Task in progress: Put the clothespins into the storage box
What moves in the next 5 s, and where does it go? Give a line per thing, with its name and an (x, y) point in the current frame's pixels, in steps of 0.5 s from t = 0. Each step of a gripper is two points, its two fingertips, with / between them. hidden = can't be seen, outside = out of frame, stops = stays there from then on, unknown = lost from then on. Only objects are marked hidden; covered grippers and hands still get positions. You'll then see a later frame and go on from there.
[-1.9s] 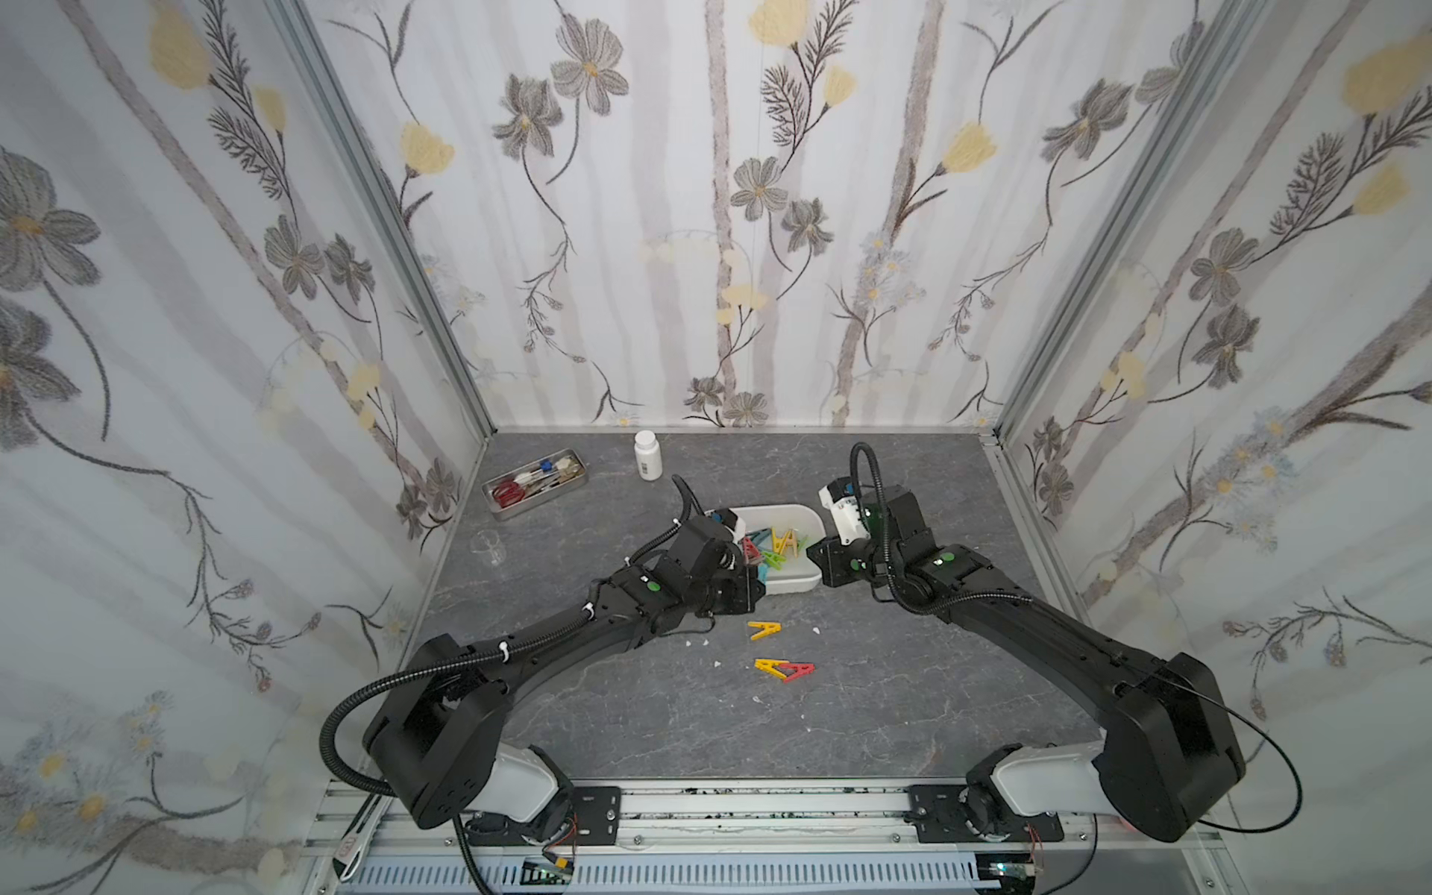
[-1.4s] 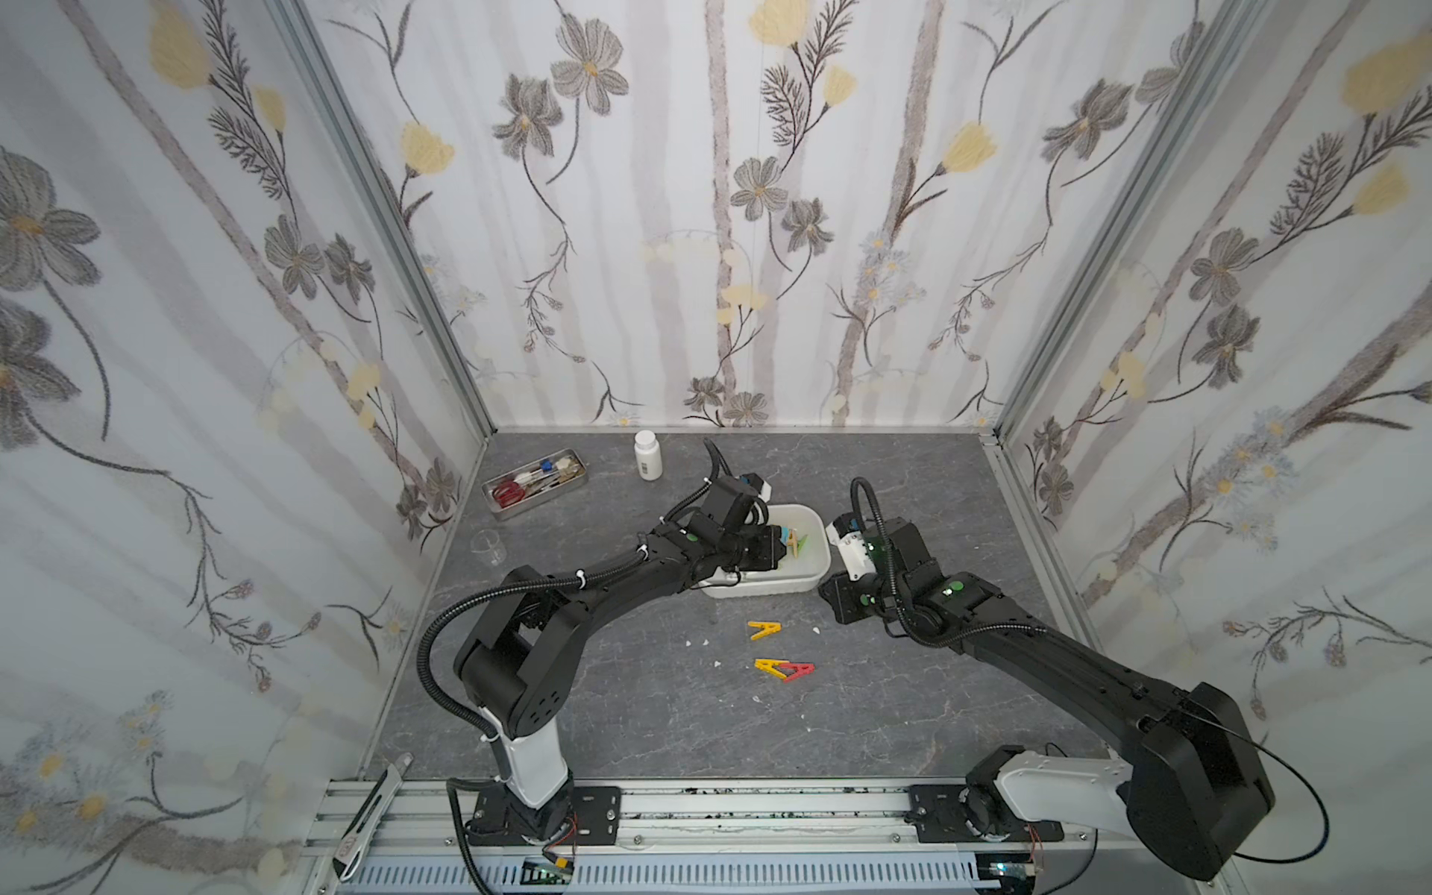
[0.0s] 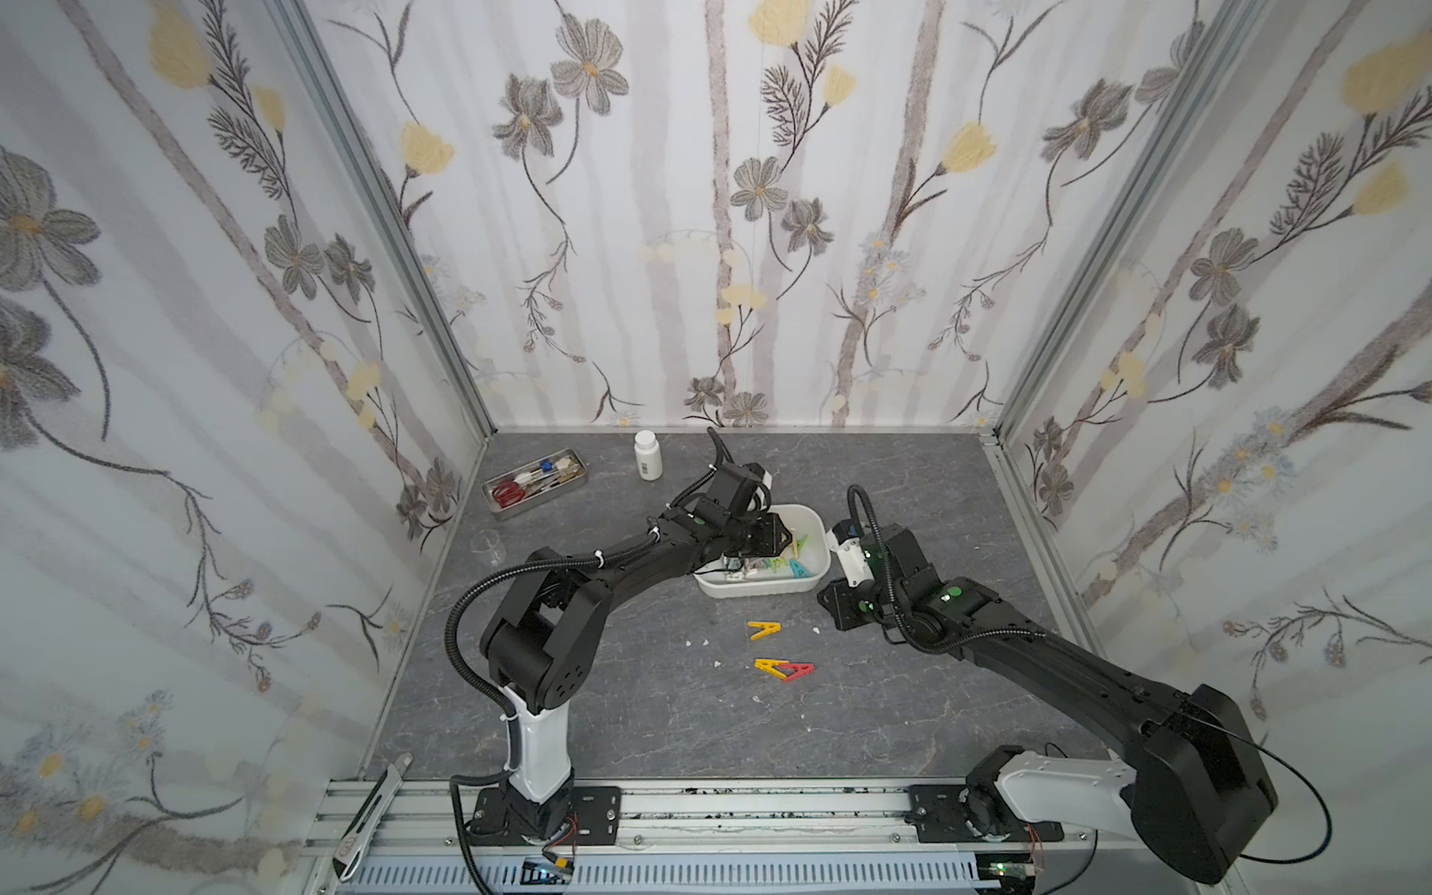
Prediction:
red clothespin: (799, 669) (799, 669) (799, 669) hidden hidden hidden (794, 687) (798, 676) (799, 622) (794, 559) (787, 542)
left gripper: (792, 541)/(781, 528) (769, 557)/(761, 544) (748, 570)/(742, 556) (741, 573)/(735, 559) (741, 573)/(734, 559) (740, 573)/(733, 560) (737, 574)/(731, 561) (731, 583)/(725, 570) (725, 592)/(718, 579) (719, 597)/(712, 584) (715, 602)/(708, 589)
right gripper: (828, 611)/(817, 593) (814, 643)/(803, 625) (797, 661)/(784, 641) (799, 678)/(785, 659) (802, 685)/(789, 667) (803, 687)/(790, 672) (802, 690)/(791, 678) (805, 678)/(796, 667) (804, 622)/(796, 611) (800, 558)/(793, 546) (793, 540)/(787, 528)

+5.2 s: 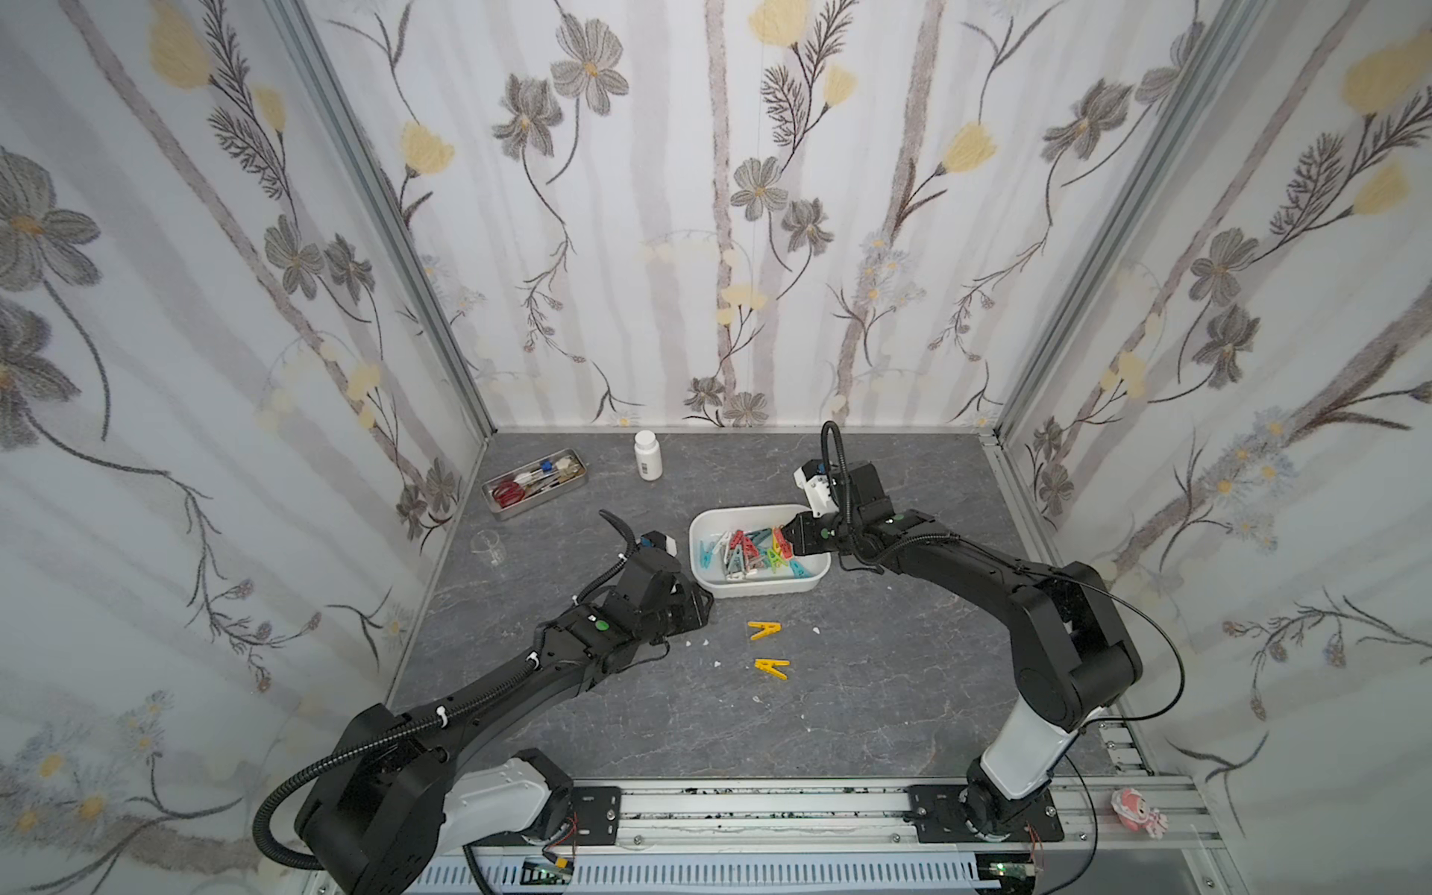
red clothespin: (783, 544) (781, 550) (765, 568) stops
left gripper: (714, 604)/(707, 591) (716, 604)/(709, 591) (716, 604)/(709, 591) (748, 642)/(749, 622) (779, 679)/(786, 652) (785, 687)/(796, 663) (780, 687)/(792, 667) (772, 684)/(785, 667) stops
right gripper: (790, 541)/(783, 530) (786, 548)/(777, 534) (790, 548)/(779, 528) (798, 557)/(787, 538) (806, 567)/(794, 549) (808, 575)/(797, 558) (810, 582)/(799, 564) stops

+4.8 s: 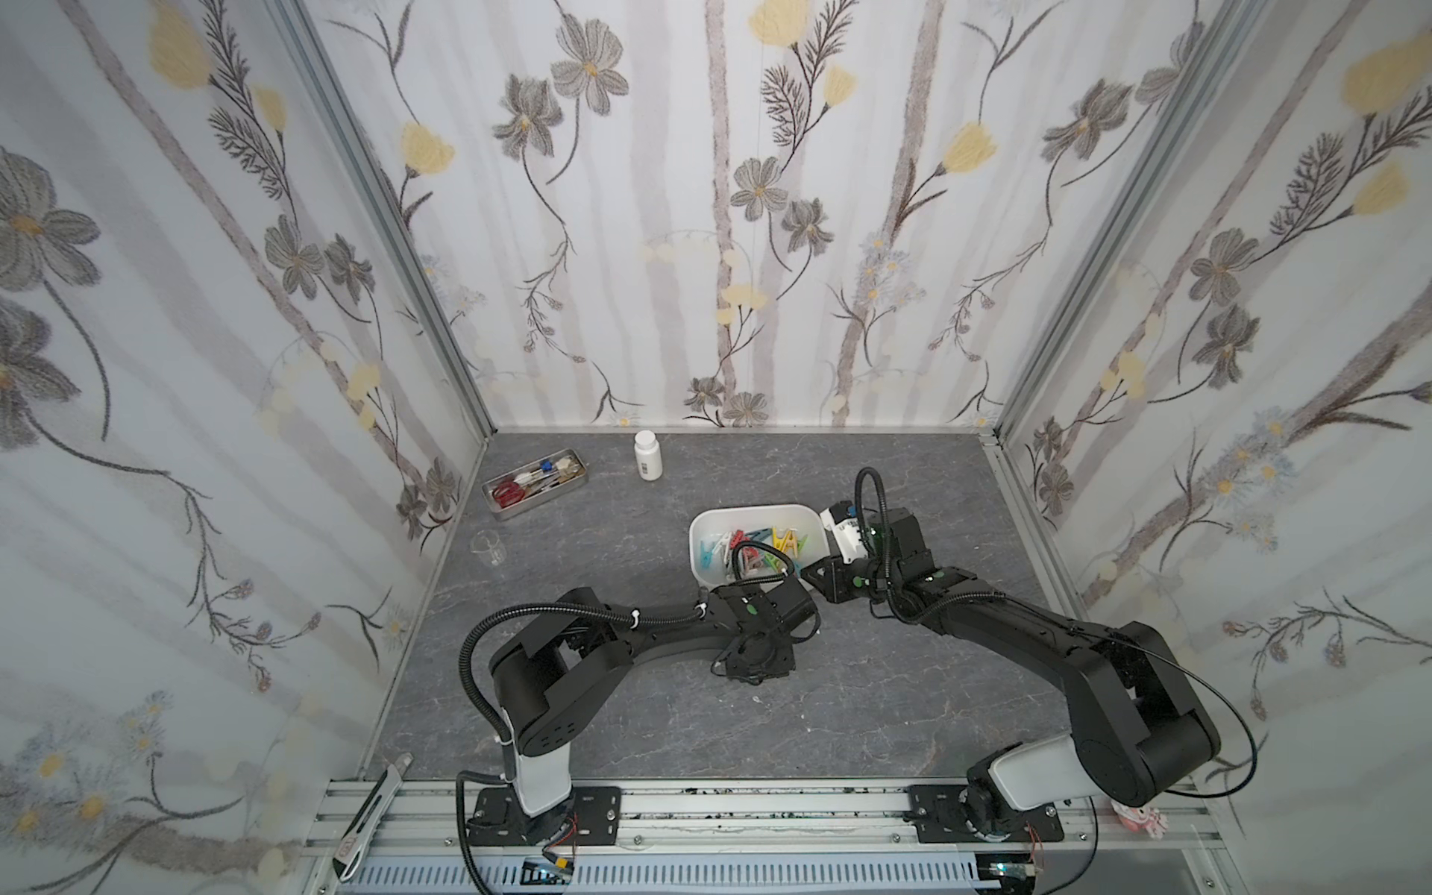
left gripper: (767, 673)/(776, 665) (767, 678)/(776, 669) (764, 678)/(773, 669) (757, 652)/(763, 642) (746, 608)/(748, 597) (736, 564)/(733, 553) (737, 550)/(733, 538) (738, 548)/(734, 530) (729, 552)/(725, 532) (714, 560)/(709, 540) (701, 569)/(699, 547)
right gripper: (812, 586)/(801, 568) (812, 586)/(801, 568) (812, 583)/(801, 565) (810, 582)/(799, 564) (807, 583)/(796, 565) (804, 584)/(793, 566) (798, 595)/(787, 577) (797, 597)/(785, 580) (789, 605)/(776, 587) (779, 632)/(770, 611) (765, 646)/(758, 623)

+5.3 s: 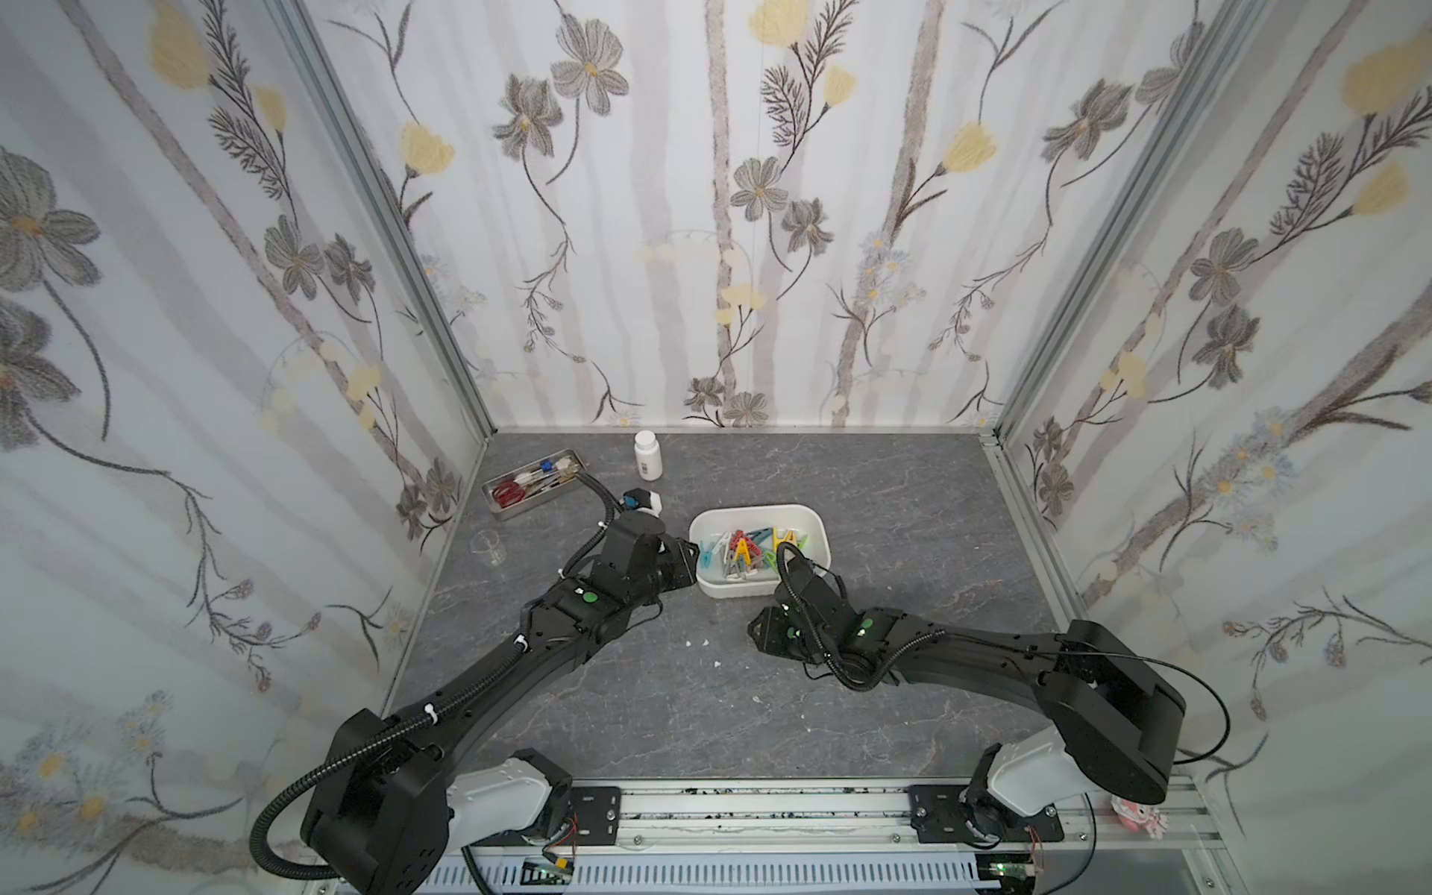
right gripper: (756, 647)/(750, 624) (755, 648)/(751, 624) (754, 648)/(753, 624) (755, 649)/(755, 624) (756, 649)/(756, 624) (753, 643)/(753, 628) (753, 639)/(753, 627) (757, 638)/(757, 627) (762, 639)/(762, 628) (767, 640)/(767, 629) (778, 602)/(776, 591)

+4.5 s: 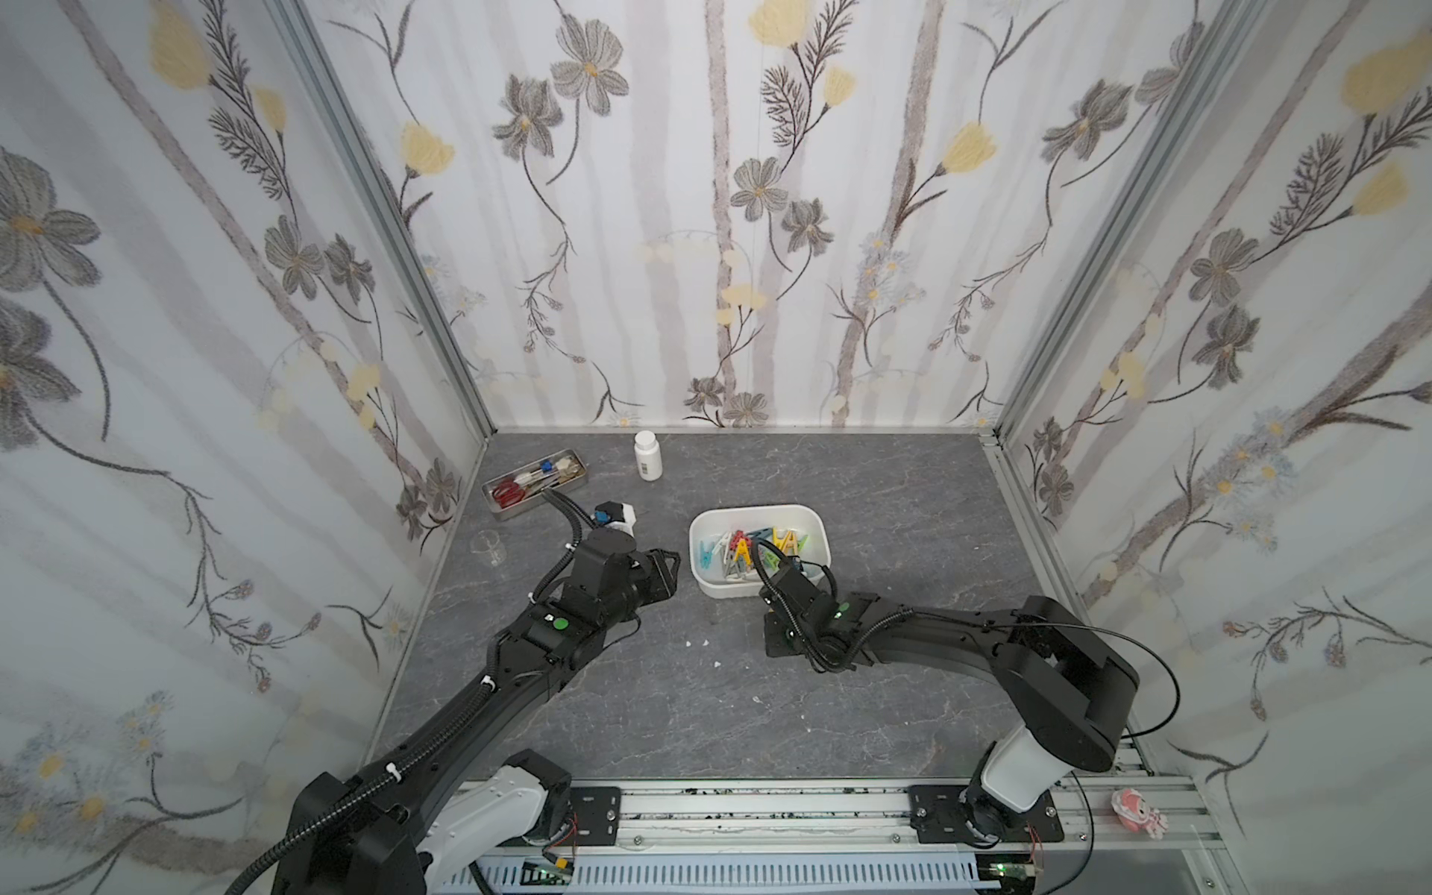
left gripper: (673, 584)/(676, 555) (690, 584)/(690, 558) (706, 584)/(705, 562) (715, 585)/(713, 565) (712, 588)/(710, 568) (710, 587)/(706, 566) (700, 565)/(690, 536) (650, 537)/(636, 499) (633, 551)/(618, 512) (616, 564)/(599, 525) (602, 575)/(584, 535)
right gripper: (767, 640)/(767, 629) (778, 602)/(776, 591) (788, 564)/(785, 553) (794, 544)/(789, 531) (794, 549)/(787, 533) (796, 552)/(787, 533) (821, 546)/(811, 519) (892, 538)/(891, 493) (901, 554)/(904, 510) (910, 569)/(918, 526) (917, 582)/(929, 539)

